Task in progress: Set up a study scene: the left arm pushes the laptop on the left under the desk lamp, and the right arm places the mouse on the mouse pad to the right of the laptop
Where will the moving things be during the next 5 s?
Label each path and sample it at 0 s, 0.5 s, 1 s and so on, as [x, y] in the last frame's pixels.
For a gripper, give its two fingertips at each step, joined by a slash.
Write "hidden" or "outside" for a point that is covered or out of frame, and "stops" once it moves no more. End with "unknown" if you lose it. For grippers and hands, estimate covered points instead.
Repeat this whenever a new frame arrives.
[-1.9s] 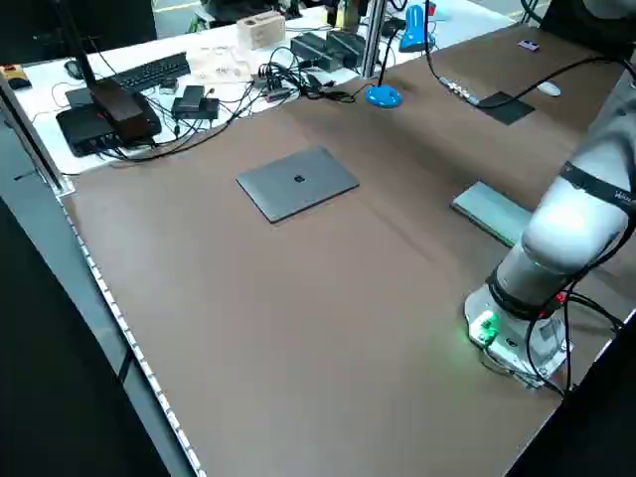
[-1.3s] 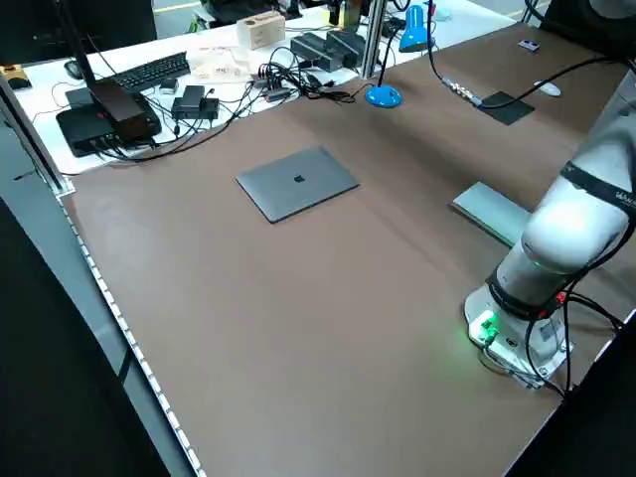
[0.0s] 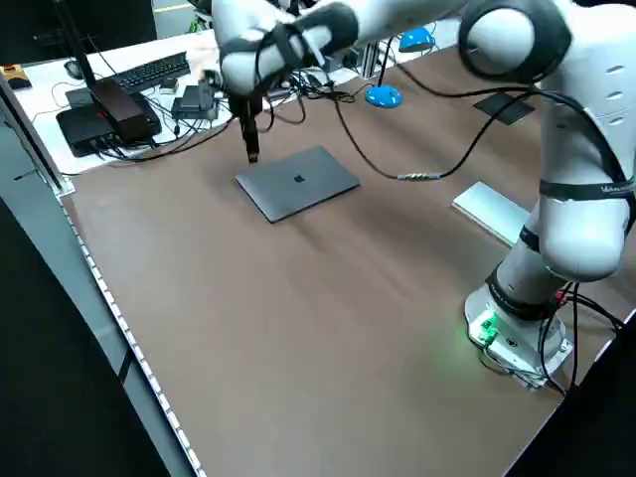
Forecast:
gray laptop: [298, 183] [298, 183] [298, 183] [298, 183] [306, 181] [315, 178] [330, 173] [352, 167] [372, 161] [392, 154] [406, 149]
left gripper: [253, 163]/[250, 154] [245, 189]/[231, 171] [247, 202]/[231, 182] [251, 212]/[235, 192] [262, 210]/[246, 190] [275, 205]/[259, 186] [293, 198]/[276, 180] [316, 191]/[299, 174] [338, 184]/[321, 168] [361, 177]/[343, 161] [380, 170]/[360, 156]

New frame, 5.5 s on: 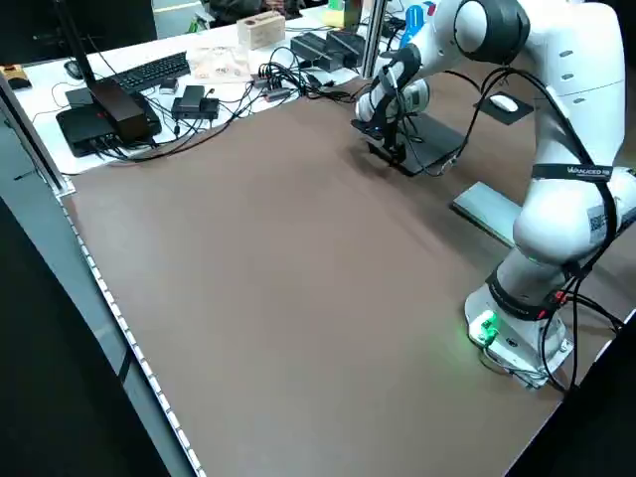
gray laptop: [419, 143] [441, 138] [449, 136] stops
left gripper: [396, 163]/[376, 150] [418, 157]/[398, 145] [426, 155]/[406, 143] [413, 156]/[395, 143] [383, 155]/[367, 141] [358, 140]/[343, 127] [349, 105]/[331, 98] [339, 71]/[318, 70] [334, 50]/[311, 53] outside outside

